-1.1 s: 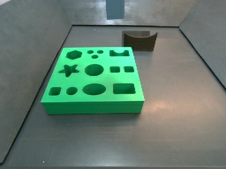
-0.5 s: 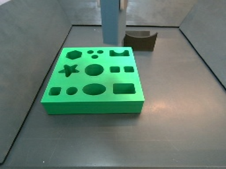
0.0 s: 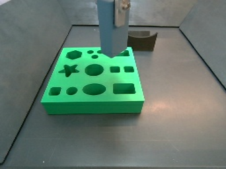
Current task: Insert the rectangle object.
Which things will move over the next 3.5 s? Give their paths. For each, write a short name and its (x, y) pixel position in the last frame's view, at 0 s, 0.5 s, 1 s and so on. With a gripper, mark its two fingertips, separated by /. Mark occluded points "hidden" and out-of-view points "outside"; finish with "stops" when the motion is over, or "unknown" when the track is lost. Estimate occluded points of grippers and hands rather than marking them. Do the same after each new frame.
blue rectangular block: (113, 27) (114, 40) (121, 51) (130, 62) (129, 70) (126, 71) (125, 82) (125, 88)
gripper: (118, 23)/(104, 18) (114, 39)/(105, 31) (122, 56)/(118, 47) (127, 66)/(125, 56) (125, 72)/(123, 62) (122, 74)/(121, 63) (121, 87)/(121, 76) (121, 91)/(120, 80)

